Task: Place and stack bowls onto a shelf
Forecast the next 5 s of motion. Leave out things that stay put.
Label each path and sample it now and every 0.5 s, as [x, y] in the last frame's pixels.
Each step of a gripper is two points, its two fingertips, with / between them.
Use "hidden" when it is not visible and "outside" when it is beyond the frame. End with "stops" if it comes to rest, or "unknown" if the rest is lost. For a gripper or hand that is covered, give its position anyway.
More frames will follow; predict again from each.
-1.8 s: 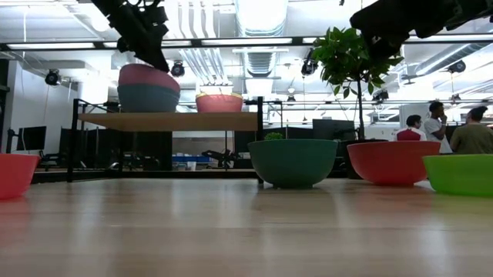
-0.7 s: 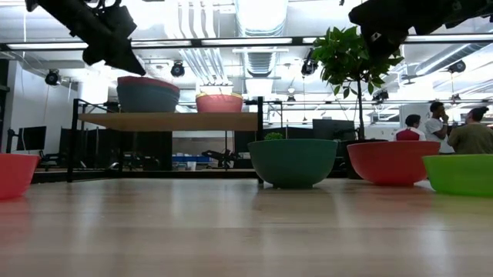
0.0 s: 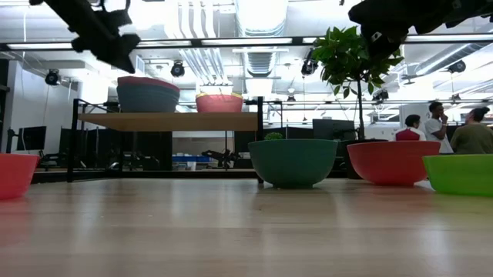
small lime green bowl: [470, 175] [470, 175] [470, 175] [470, 175] [470, 175] [470, 175] [470, 175] [470, 175] [471, 175] [468, 163] [422, 126]
robot's left gripper: [133, 72]/[133, 72] [129, 81]/[129, 81] [148, 57]/[148, 57] [162, 23]/[162, 23] outside [180, 5]/[180, 5] [176, 9]/[176, 9] stops
robot's right gripper: [354, 17]/[354, 17] [354, 17]/[354, 17] [345, 17]/[345, 17] [321, 31]/[321, 31] [322, 49]/[322, 49] [335, 73]/[335, 73] [403, 92]/[405, 93] [427, 123]/[443, 123] [434, 165]/[448, 164] [461, 166]/[461, 166] [379, 57]/[379, 58]

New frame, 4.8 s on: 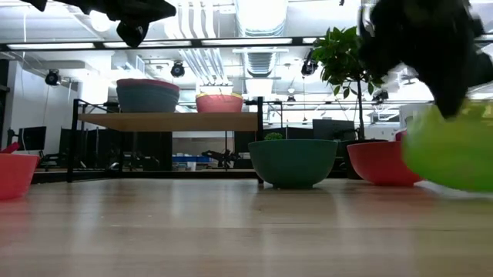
small lime green bowl: [460, 146] [366, 97] [272, 47] [228, 51] [221, 75] [221, 86] [219, 97] stops
robot's left gripper: [174, 11]/[174, 11] [174, 11]/[174, 11] [167, 2]/[167, 2] outside outside outside outside [141, 0]/[141, 0] [146, 1]/[146, 1] [157, 53]/[157, 53] [153, 73]/[153, 73]
robot's right gripper: [445, 116]/[445, 116] [307, 2]/[307, 3] [261, 11]/[261, 11] [216, 35]/[216, 34] [221, 67]/[221, 67] [223, 72]/[223, 72] [222, 70]/[223, 68] [230, 50]/[230, 52] [274, 21]/[272, 25] [331, 17]/[327, 21] [334, 21]/[330, 25]

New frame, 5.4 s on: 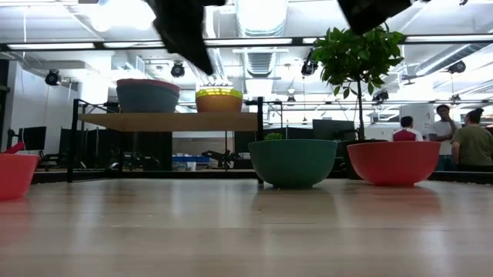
large dark green bowl: [293, 162] [293, 162] [293, 162] [293, 163] [275, 114] [212, 45] [155, 48] [138, 61] [144, 68] [147, 72] [147, 72]
robot's left gripper: [211, 73]/[211, 73] [268, 73]/[268, 72] [287, 120]/[291, 126] [287, 154]/[288, 158] [282, 104]/[282, 104] [211, 17]/[211, 17] [165, 26]/[165, 26] [150, 59]/[150, 59] [155, 58]/[157, 59] [167, 40]/[169, 40] [172, 37]/[172, 37]

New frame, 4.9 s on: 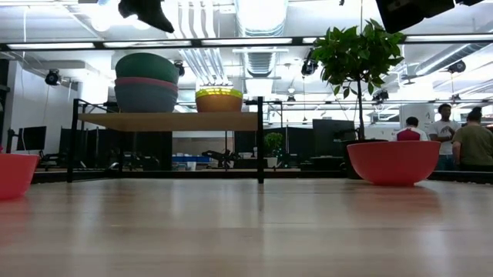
large dark green bowl: [147, 72] [147, 72] [147, 78] [146, 84] [146, 88] stops
robot's left gripper: [171, 31]/[172, 31] [167, 53]/[167, 53] [167, 68]/[167, 68] [147, 56]/[147, 56] [140, 73]/[140, 73] [157, 38]/[157, 38] [161, 17]/[161, 17] [67, 76]/[67, 76] outside outside outside
robot's right gripper: outside outside outside outside outside [392, 4]/[386, 8] [376, 30]/[372, 34] [376, 29]/[372, 32] [377, 33]/[374, 36] [378, 34]/[374, 37] [377, 42]/[373, 45]

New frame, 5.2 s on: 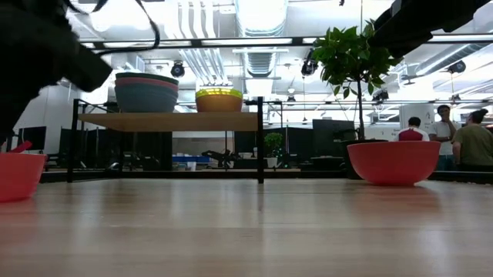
small translucent red bowl: [5, 177] [6, 177] [8, 175] [26, 178] [31, 179] [31, 179] [33, 178] [66, 151] [193, 42] [219, 47] [218, 72]
robot's left gripper: outside outside/[0, 171] outside [100, 54]/[100, 54] [78, 110]/[81, 101] [59, 157]/[67, 148] [54, 191]/[56, 192] [52, 163]/[52, 163] [187, 44]/[187, 44] [220, 48]/[220, 48] [221, 68]/[221, 68]

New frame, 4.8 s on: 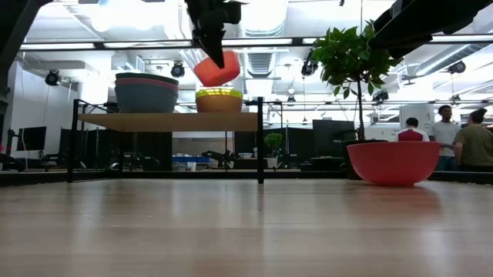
small translucent red bowl: [217, 69] [219, 76] [214, 87] [213, 94] stops
large red bowl: [394, 162] [394, 162] [394, 162] [394, 162] [394, 162] [394, 162] [394, 162] [394, 162] [394, 162] [395, 162] [380, 148]
robot's left gripper: [222, 66]/[222, 66] [223, 71]/[223, 71] [217, 88]/[217, 88] [214, 86]/[215, 86] [231, 45]/[234, 40] [243, 11]/[245, 6] outside [180, 8]/[184, 3] [170, 17]/[175, 12] [165, 10]/[169, 5] [145, 9]/[148, 4]
robot's right gripper: [378, 45]/[374, 47] [378, 45]/[374, 47] [378, 45]/[374, 48] [379, 46]/[375, 49] [379, 46]/[375, 49] [382, 58]/[379, 62] [371, 54]/[369, 57] [335, 40]/[338, 49] [362, 113]/[370, 114] [364, 151]/[370, 149] [358, 140]/[358, 140]

